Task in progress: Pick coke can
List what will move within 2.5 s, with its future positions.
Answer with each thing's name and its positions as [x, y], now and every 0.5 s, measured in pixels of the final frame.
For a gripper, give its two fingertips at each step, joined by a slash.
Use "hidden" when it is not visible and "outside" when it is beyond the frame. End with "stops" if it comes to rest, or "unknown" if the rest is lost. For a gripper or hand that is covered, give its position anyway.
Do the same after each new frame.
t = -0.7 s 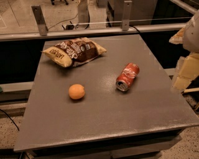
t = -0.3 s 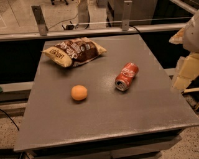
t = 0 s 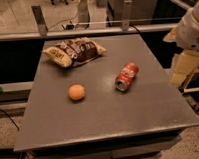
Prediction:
red coke can: [127, 77] [127, 77] [127, 77] [127, 77] [124, 76] [122, 75]
robot gripper: [163, 40]/[173, 86] [147, 40]/[165, 80] [132, 45]/[156, 80] [118, 51]/[146, 84] [113, 64]/[135, 86] [113, 73]/[127, 87]

